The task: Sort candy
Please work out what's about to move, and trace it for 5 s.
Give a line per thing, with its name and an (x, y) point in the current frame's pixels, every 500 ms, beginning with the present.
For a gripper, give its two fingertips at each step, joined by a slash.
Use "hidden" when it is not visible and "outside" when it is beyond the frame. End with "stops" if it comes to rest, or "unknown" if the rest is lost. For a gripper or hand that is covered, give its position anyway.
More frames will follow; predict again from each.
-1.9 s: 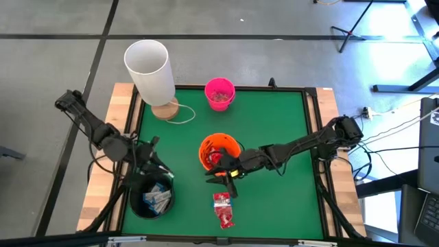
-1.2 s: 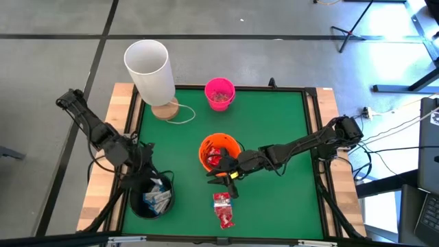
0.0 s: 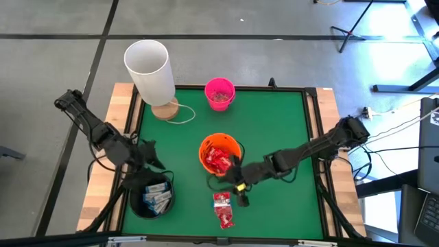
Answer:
small pink wrapped candy: (224, 214) (224, 214) (224, 214) (224, 214) (220, 210) (210, 191) (216, 141) (222, 92) (223, 84) (221, 93) (221, 96)
robot's left gripper: (164, 171)/(162, 178) (178, 170)/(174, 179) (186, 174)/(182, 183) (186, 173)/(183, 182) (186, 172)/(183, 182) (186, 172)/(183, 181) (186, 168)/(184, 177) (187, 165)/(185, 175) stops
robot's right gripper: (219, 190)/(218, 183) (229, 214)/(227, 207) (228, 216)/(225, 205) (227, 210)/(226, 208) (222, 209)/(222, 208) (218, 193)/(218, 193) (213, 148)/(213, 148) (223, 92)/(223, 91) (226, 86)/(227, 86) (225, 86)/(226, 84) (222, 96)/(224, 91)

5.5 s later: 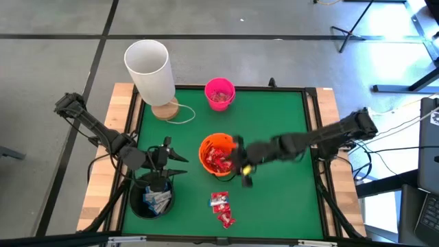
orange bucket: (219, 154) (225, 157) (230, 159) (230, 158) (229, 157) (228, 156) (228, 156) (228, 156) stops
robot's right gripper: (222, 170)/(221, 162) (221, 199)/(219, 192) (223, 203)/(222, 196) (223, 200)/(221, 193) (217, 200)/(215, 193) (215, 210)/(212, 202) (217, 207)/(215, 200) (212, 205)/(210, 197) (213, 202)/(212, 195) stops

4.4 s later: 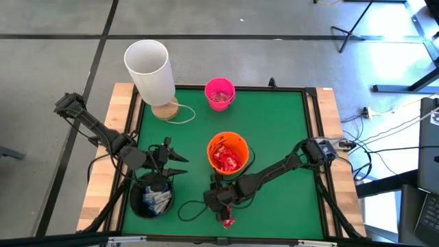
blue and white candy bar: hidden hidden hidden (191, 198) (168, 194) (162, 193) (162, 196) stops
robot's left gripper: (188, 163)/(187, 171) (188, 163)/(187, 172) (188, 164)/(186, 173) (178, 167)/(175, 176) (168, 155)/(164, 165) (168, 154)/(165, 163) (168, 154)/(165, 164) (169, 155)/(166, 164) (172, 158)/(169, 168) (173, 159)/(171, 168) (175, 156)/(173, 166)
robot's right gripper: (210, 204)/(209, 194) (212, 203)/(212, 192) (210, 200)/(210, 196) (195, 200)/(195, 197) (166, 195)/(165, 191) (162, 191)/(162, 188) (192, 190)/(192, 187) (222, 203)/(222, 201) (225, 213)/(225, 210) (231, 228)/(229, 216) (230, 223)/(229, 214)

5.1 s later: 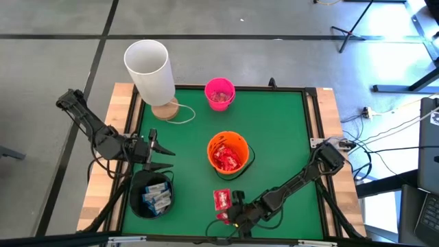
orange bucket: (228, 152) (228, 152) (228, 152) (228, 152) (228, 152) (227, 152) (224, 148) (222, 139) stops
small red candy packet: (224, 218) (224, 195) (222, 162) (223, 150) (223, 154) (222, 153) (220, 150) (218, 141) stops
robot's left gripper: (175, 156)/(173, 166) (175, 156)/(173, 166) (175, 156)/(173, 166) (175, 157)/(173, 166) (175, 154)/(174, 163) (175, 152)/(174, 161) (175, 150)/(175, 159) (177, 156)/(176, 165) (179, 163)/(178, 171) stops
robot's right gripper: (230, 221)/(229, 215) (227, 208)/(227, 206) (226, 154)/(227, 152) (226, 150)/(228, 142) (221, 186)/(220, 174) (224, 207)/(221, 196) (223, 202)/(222, 191) (218, 212)/(217, 200) (222, 208)/(223, 197) (222, 204)/(222, 204) (209, 207)/(209, 207)

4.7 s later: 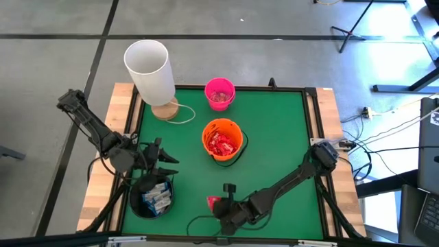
red Skittles packet: (216, 204) (218, 192) (220, 166) (219, 139) stops
robot's left gripper: (179, 164)/(178, 172) (178, 165)/(177, 174) (179, 164)/(177, 173) (179, 163)/(178, 172) (179, 163)/(178, 172) (160, 137)/(159, 145) (168, 130)/(168, 130) (147, 116)/(147, 116) (160, 133)/(160, 133) (167, 135)/(167, 135) (167, 134)/(167, 134)
robot's right gripper: (216, 208)/(217, 207) (211, 203)/(212, 201) (221, 170)/(222, 169) (218, 139)/(218, 138) (215, 143)/(218, 137) (243, 132)/(243, 130) (282, 127)/(282, 126) (293, 122)/(293, 122) (285, 131)/(285, 131) (283, 139)/(283, 139) (282, 133)/(282, 132)

